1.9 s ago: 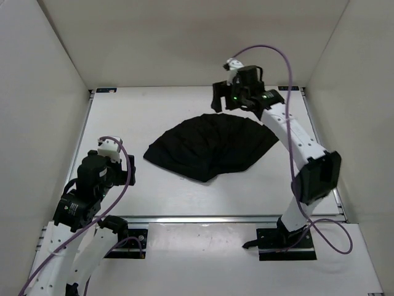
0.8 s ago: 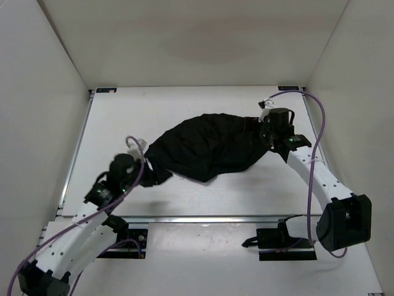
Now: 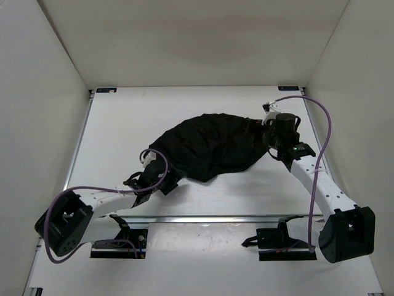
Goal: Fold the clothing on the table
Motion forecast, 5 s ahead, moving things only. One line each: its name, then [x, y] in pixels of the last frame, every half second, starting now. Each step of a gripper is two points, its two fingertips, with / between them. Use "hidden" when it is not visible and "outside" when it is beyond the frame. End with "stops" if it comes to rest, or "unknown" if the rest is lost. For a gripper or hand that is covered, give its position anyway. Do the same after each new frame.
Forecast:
black pleated skirt: [209, 146] [209, 145] [207, 144] [204, 143] [204, 144] [204, 146] [204, 147] [203, 147] [203, 147] [203, 147] [199, 141]
robot's left gripper: [177, 184]/[187, 173] [178, 163]/[178, 163] [174, 164]/[174, 164] [152, 128]/[152, 128] [143, 104]/[144, 104] [153, 153]/[163, 148] [161, 161]/[170, 156] [161, 165]/[169, 160] [167, 162]/[167, 162] [167, 162]/[168, 162] [160, 125]/[161, 125]
robot's right gripper: [235, 138]/[249, 137] [241, 151]/[253, 154] [241, 163]/[251, 168] [251, 124]/[251, 124] [253, 110]/[253, 110] [244, 136]/[251, 137] [241, 141]/[247, 142] [240, 143]/[246, 144] [238, 154]/[244, 155] [241, 161]/[241, 161] [239, 128]/[239, 128]

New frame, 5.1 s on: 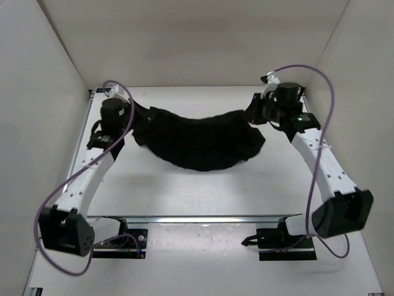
black pleated skirt: [198, 139] [193, 131] [189, 125] [187, 119] [195, 147] [199, 161] [202, 165] [203, 163] [202, 155] stops
robot's left gripper: [154, 113]/[154, 112] [127, 89]/[127, 89] [151, 86]/[152, 85] [160, 151]/[160, 151] [159, 179]/[159, 178] [154, 187]/[155, 187] [153, 174]/[154, 174] [164, 151]/[165, 151] [151, 138]/[160, 130] [144, 169]/[154, 160] [156, 158]/[156, 158]
robot's right gripper: [242, 116]/[242, 116] [262, 91]/[262, 91] [236, 69]/[236, 69] [232, 123]/[232, 123] [239, 174]/[239, 174] [246, 185]/[246, 185] [252, 180]/[252, 180] [251, 155]/[251, 155] [249, 131]/[256, 135] [247, 161]/[256, 167] [243, 178]/[250, 184]

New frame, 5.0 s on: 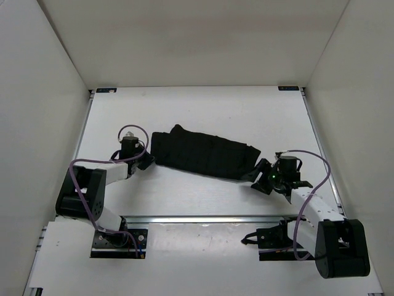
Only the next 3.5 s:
black pleated skirt: [204, 154] [206, 156] [220, 157] [208, 158] [203, 159] [201, 159] stops
robot's left gripper: [156, 158]/[156, 158] [157, 161]/[157, 161] [182, 173]/[182, 173] [185, 173]/[185, 173] [183, 174]/[183, 174] [181, 175]/[181, 174] [168, 179]/[174, 173] [155, 152]/[168, 147]
robot's right gripper: [243, 178]/[250, 184] [244, 179]/[244, 179] [269, 153]/[269, 153] [213, 151]/[213, 151] [189, 169]/[189, 169] [181, 170]/[182, 170] [190, 155]/[194, 151] [228, 150]/[233, 148]

